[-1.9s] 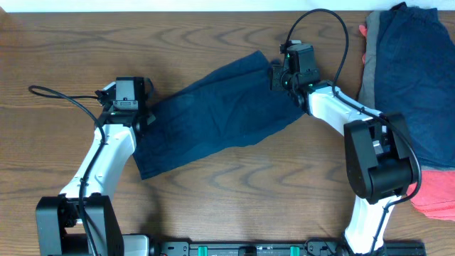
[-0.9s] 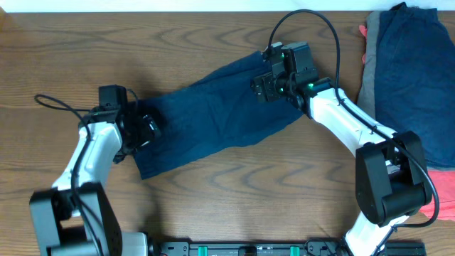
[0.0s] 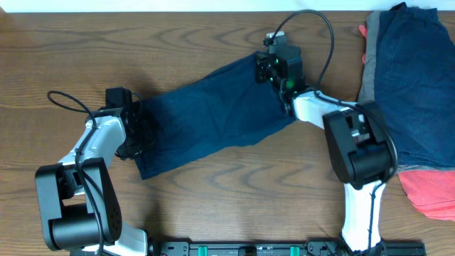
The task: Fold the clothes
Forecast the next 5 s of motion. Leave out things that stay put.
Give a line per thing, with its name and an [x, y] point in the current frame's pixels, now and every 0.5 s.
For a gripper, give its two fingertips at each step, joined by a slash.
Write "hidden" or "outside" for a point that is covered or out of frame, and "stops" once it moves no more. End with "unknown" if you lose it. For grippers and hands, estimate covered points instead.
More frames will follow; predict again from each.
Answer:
navy blue shorts: [220, 114] [220, 114] [220, 114] [220, 114] [219, 113] [214, 112] [203, 109] [188, 102] [175, 93] [181, 90] [182, 91]
robot's left gripper: [142, 149]/[149, 145] [136, 152]/[153, 143] [128, 144]/[152, 133] [125, 148]/[150, 138] [136, 143]/[149, 138] [144, 139]/[145, 138] [129, 121]/[129, 120] [120, 102]/[120, 102] [117, 86]/[118, 86] [128, 83]/[128, 83] [129, 84]/[130, 84]
robot's right gripper: [256, 55]/[261, 54] [262, 59]/[273, 58] [257, 74]/[281, 67] [255, 78]/[275, 70] [258, 78]/[274, 71] [264, 80]/[270, 78] [265, 85]/[265, 85] [262, 98]/[262, 98] [248, 121]/[248, 121] [250, 107]/[250, 107] [258, 92]/[258, 92]

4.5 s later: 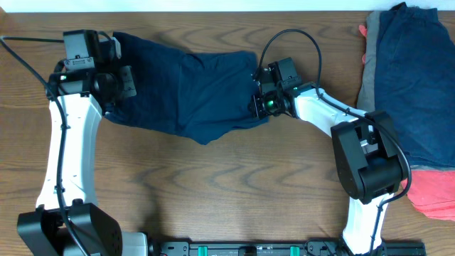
navy blue shorts: [181, 90] [182, 91] [184, 91] [190, 91] [207, 90] [221, 89] stops
robot's left gripper: [128, 83]/[128, 83] [129, 84]/[130, 84] [129, 87]/[130, 86] [141, 84]/[142, 84] [192, 72]/[192, 72] [227, 74]/[228, 74] [225, 73]/[254, 75] [209, 73]/[240, 73] [168, 78]/[201, 72] [168, 80]/[201, 75] [187, 84]/[220, 86]
robot's right gripper: [250, 107]/[250, 107] [258, 92]/[258, 92] [261, 93]/[261, 93] [259, 93]/[259, 93] [258, 93]/[258, 93] [258, 93]/[258, 93] [258, 93]/[258, 93] [253, 94]/[267, 94] [258, 90]/[278, 90] [253, 98]/[256, 97] [244, 90]/[271, 87]

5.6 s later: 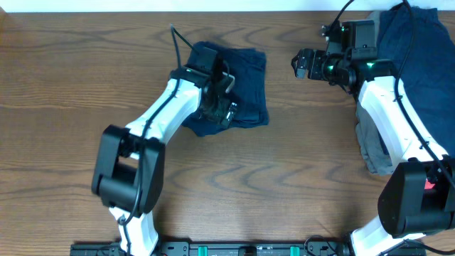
navy blue shorts: [224, 88] [200, 85] [180, 81] [179, 80] [171, 75] [152, 62] [141, 56] [131, 55] [123, 56] stops
robot's left gripper: [204, 109]/[230, 121] [167, 105]/[194, 119] [181, 79]/[209, 95] [189, 97]/[213, 115] [180, 102]/[204, 119] [152, 77]/[179, 88] [148, 72]/[175, 82] [126, 74]/[155, 83] [124, 78]/[153, 87] [92, 49]/[132, 52] [92, 51]/[131, 51]
robot's right gripper: [293, 62]/[324, 66] [294, 62]/[325, 66] [295, 62]/[326, 66] [295, 62]/[327, 66] [295, 63]/[327, 67] [294, 67]/[324, 71] [290, 70]/[320, 74] [290, 69]/[320, 73] [290, 68]/[320, 72] [298, 53]/[331, 55] [324, 53]/[367, 46]

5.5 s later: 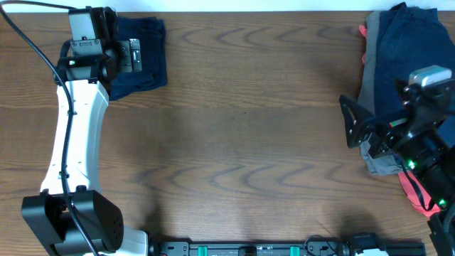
robot's left gripper: [92, 51]/[131, 51] [92, 51]/[131, 51] [92, 51]/[131, 51] [92, 51]/[131, 51] [92, 51]/[131, 51] [92, 51]/[131, 51] [99, 62]/[137, 59] [115, 78]/[151, 72] [120, 125]/[155, 119] [118, 141]/[154, 136] [118, 145]/[155, 141]
robot's right gripper: [340, 96]/[390, 80] [333, 109]/[379, 97] [323, 138]/[364, 128] [320, 147]/[358, 137] stops

